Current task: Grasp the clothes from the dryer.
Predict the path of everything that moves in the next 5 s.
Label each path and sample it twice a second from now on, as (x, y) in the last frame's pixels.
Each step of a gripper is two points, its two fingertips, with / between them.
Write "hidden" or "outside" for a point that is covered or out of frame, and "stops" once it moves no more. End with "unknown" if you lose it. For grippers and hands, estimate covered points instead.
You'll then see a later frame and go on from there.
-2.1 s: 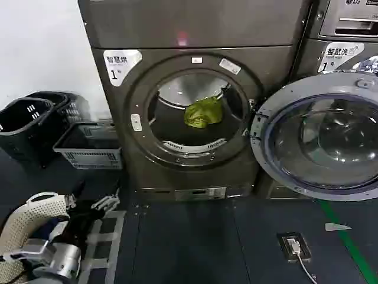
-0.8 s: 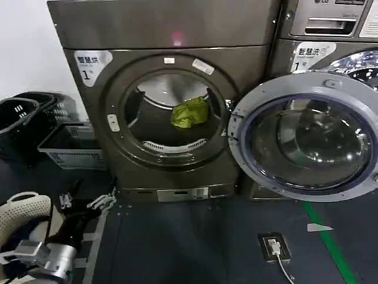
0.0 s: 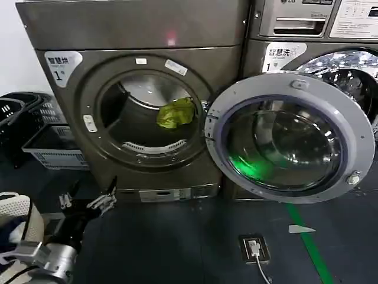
yellow-green cloth: (177, 113) (165, 114) (165, 115) (167, 121) (167, 129) (164, 138) (161, 148) (159, 158) (159, 165) hidden hidden
robot's left gripper: (93, 171)/(119, 172) (92, 171)/(118, 171) (90, 168)/(116, 169) (90, 168)/(116, 168) (87, 167)/(113, 168) (88, 168)/(114, 168) (88, 167)/(114, 168) (89, 167)/(115, 167) (90, 168)/(115, 168) (91, 168)/(117, 168) (99, 162)/(123, 163)

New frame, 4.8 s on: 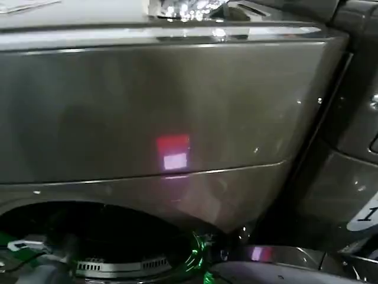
robot's left gripper: (94, 166)/(119, 167) (108, 149)/(129, 150) (125, 127)/(143, 127) (140, 117)/(156, 118) (162, 126)/(174, 134) (156, 145)/(161, 159) (156, 154)/(158, 168) (159, 163)/(159, 163) (161, 161)/(161, 161) (165, 138)/(165, 138) (140, 121)/(140, 121)

